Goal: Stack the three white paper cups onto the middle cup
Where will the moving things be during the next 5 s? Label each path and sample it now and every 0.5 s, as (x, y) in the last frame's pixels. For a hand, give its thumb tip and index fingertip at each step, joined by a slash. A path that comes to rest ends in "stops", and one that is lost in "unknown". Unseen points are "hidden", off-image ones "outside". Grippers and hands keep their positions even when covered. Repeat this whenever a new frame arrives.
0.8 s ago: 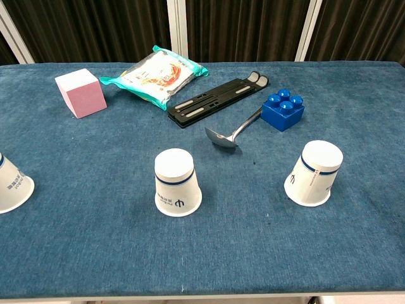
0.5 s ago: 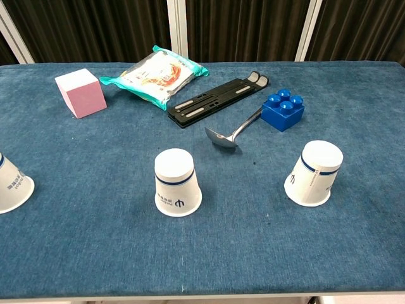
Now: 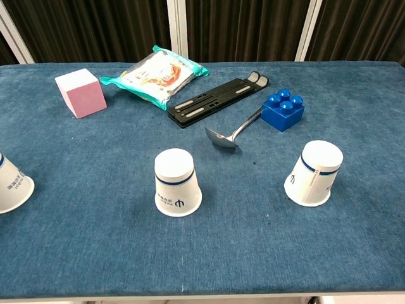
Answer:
white paper cup: (5, 181) (5, 181) (5, 181) (4, 179) (68, 173) (123, 170) (132, 177) (133, 181) stops
left hand: outside (0, 177)/(6, 127) (0, 187)/(3, 144) outside outside (101, 171)/(127, 137) (110, 181)/(138, 145) (97, 186)/(129, 141) (50, 158)/(81, 102) (6, 148)/(35, 90) (1, 147)/(19, 88)
right hand: outside outside outside outside outside outside outside outside (386, 163)/(339, 94) (340, 178)/(299, 138) (332, 169)/(302, 140)

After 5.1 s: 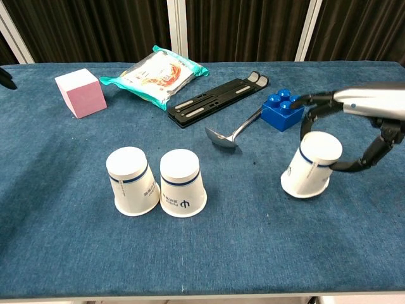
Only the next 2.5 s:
white paper cup: (311, 165) (240, 108) (175, 117) (152, 132) (142, 138) (142, 139)
right hand: (330, 167)/(302, 139) (264, 106)/(232, 67) (193, 111)/(158, 77) (165, 126)/(131, 94) (156, 129)/(114, 90) (272, 87)/(245, 41)

